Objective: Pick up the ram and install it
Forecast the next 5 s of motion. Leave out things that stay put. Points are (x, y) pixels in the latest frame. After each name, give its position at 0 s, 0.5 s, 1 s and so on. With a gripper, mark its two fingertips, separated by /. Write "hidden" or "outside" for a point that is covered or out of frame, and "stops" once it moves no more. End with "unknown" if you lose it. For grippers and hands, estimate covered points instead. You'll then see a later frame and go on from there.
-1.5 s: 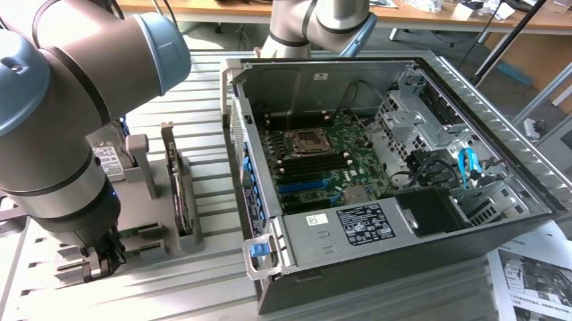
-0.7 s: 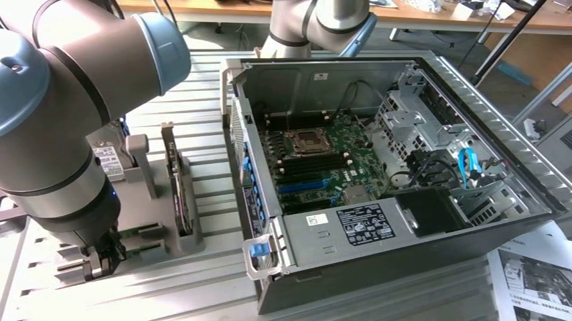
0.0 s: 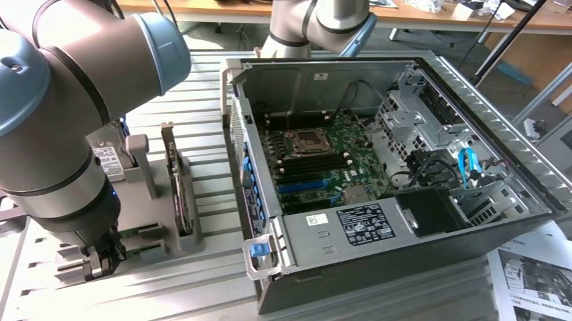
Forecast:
green RAM stick: (109, 259) (109, 259) (109, 259) (108, 259) (107, 256) (105, 255) (103, 253) (100, 249) (90, 238) (79, 227) (68, 214)
gripper: (117, 254)/(117, 256) (117, 254)/(117, 256) (117, 254)/(117, 256) (116, 252)/(116, 254) (114, 250)/(114, 253) (113, 248)/(113, 251) (112, 247)/(112, 249) (110, 245)/(110, 247) (107, 241)/(107, 243) (100, 232)/(100, 235) (81, 208)/(81, 211)

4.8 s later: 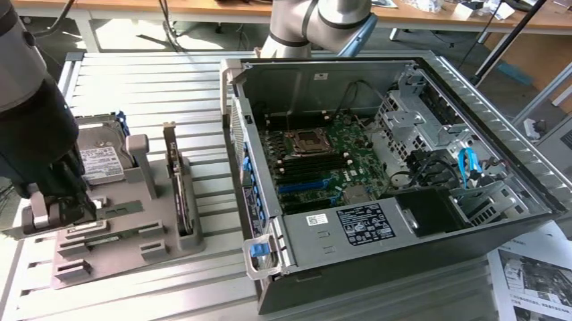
green RAM stick: (73, 220) (61, 205) (48, 190) (43, 182) (40, 179) (40, 179) (52, 178) (63, 177) (75, 176) (86, 174) (97, 173)
gripper: (89, 219)/(89, 222) (68, 192)/(68, 195) (61, 183)/(60, 185) (54, 174)/(54, 177) (52, 172)/(52, 175) (52, 172)/(52, 175) (63, 171)/(62, 173) (78, 169)/(78, 172) (89, 168)/(89, 171) (100, 167)/(100, 169) (108, 166)/(108, 168)

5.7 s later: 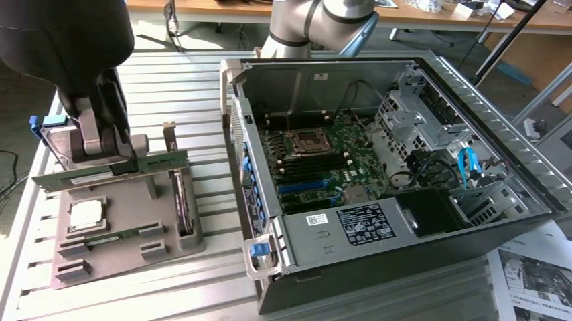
green RAM stick: (112, 171) (123, 170) (138, 169) (155, 167) (172, 165) (189, 163) (206, 161) (223, 159) (240, 157) (254, 156) (268, 155)
gripper: (125, 164)/(125, 167) (136, 163)/(137, 165) (149, 161)/(150, 164) (167, 160)/(168, 162) (183, 158)/(184, 160) (196, 156)/(197, 159) (225, 153)/(225, 156) (238, 152)/(239, 154) (251, 151)/(251, 153) (265, 149)/(266, 152) (278, 148)/(280, 150)

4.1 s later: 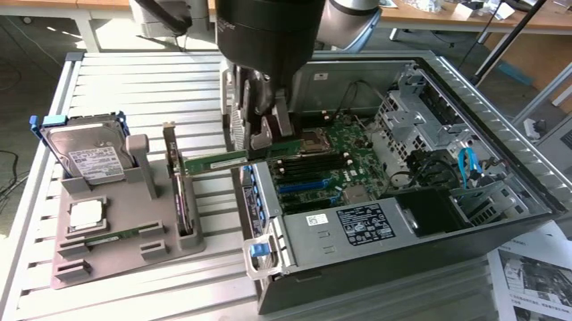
green RAM stick: (243, 157) (257, 156) (271, 154) (285, 153) (298, 152) (311, 150) (324, 149) (338, 147) (351, 146) (365, 144) (378, 143)
gripper: (253, 150)/(254, 153) (267, 149)/(268, 151) (281, 148)/(283, 150) (293, 146)/(294, 149) (307, 145)/(308, 147) (319, 144)/(321, 146) (331, 143)/(332, 145) (347, 141)/(349, 143) (362, 139)/(364, 141) (376, 138)/(377, 140) (388, 137)/(389, 139)

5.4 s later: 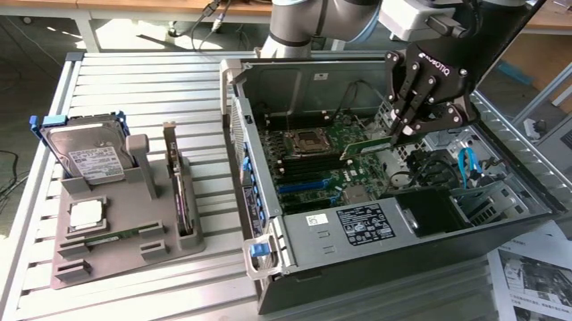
green RAM stick: (386, 142) (393, 142) (397, 141) (400, 141) (400, 141) (398, 141) (397, 140) (394, 137) (390, 132) (386, 128) (382, 124)
gripper: (397, 136)/(399, 138) (405, 135)/(406, 137) (410, 135)/(412, 137) (411, 135)/(413, 137) (411, 135)/(413, 137) (410, 135)/(412, 137) (410, 135)/(411, 137) (407, 133)/(409, 134) (403, 129)/(405, 131) (398, 123)/(399, 125) (392, 117)/(393, 119)

